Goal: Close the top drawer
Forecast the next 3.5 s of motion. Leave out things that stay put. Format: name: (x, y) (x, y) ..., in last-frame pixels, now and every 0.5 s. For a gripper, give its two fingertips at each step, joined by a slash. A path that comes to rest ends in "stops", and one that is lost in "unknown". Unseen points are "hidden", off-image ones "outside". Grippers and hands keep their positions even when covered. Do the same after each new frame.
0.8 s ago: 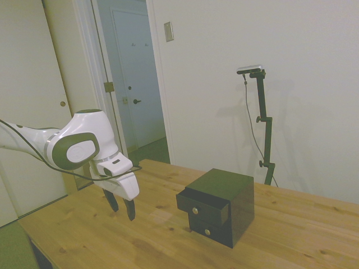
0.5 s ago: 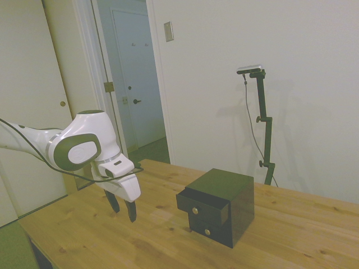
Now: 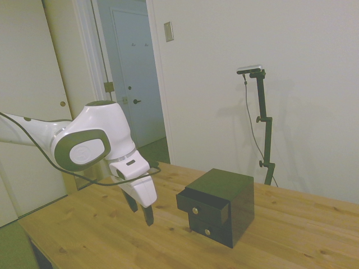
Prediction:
robot gripper: (150, 226)/(135, 212) (171, 225)/(153, 210) (192, 224)/(171, 209) (199, 220)/(182, 208) (203, 217)/(192, 209) (207, 213)/(201, 209) (209, 205)/(205, 203) (212, 200)/(208, 198)

